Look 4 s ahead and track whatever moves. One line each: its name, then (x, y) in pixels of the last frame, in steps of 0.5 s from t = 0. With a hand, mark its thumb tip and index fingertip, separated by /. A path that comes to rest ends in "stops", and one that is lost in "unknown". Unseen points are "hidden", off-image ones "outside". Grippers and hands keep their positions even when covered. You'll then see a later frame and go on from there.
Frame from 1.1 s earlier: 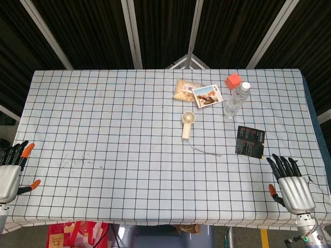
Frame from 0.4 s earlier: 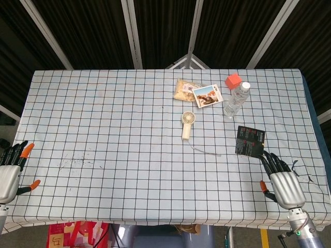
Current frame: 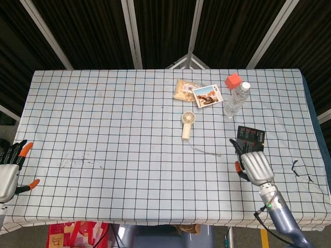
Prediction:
right robot hand: (237, 162)/(231, 139) (200, 148)/(191, 131) (195, 143)/(188, 126) (195, 141)/(189, 125) (195, 141)/(189, 125) (195, 143)/(189, 125) (195, 145)/(190, 126) (193, 142)/(186, 124) (217, 144)/(209, 124)

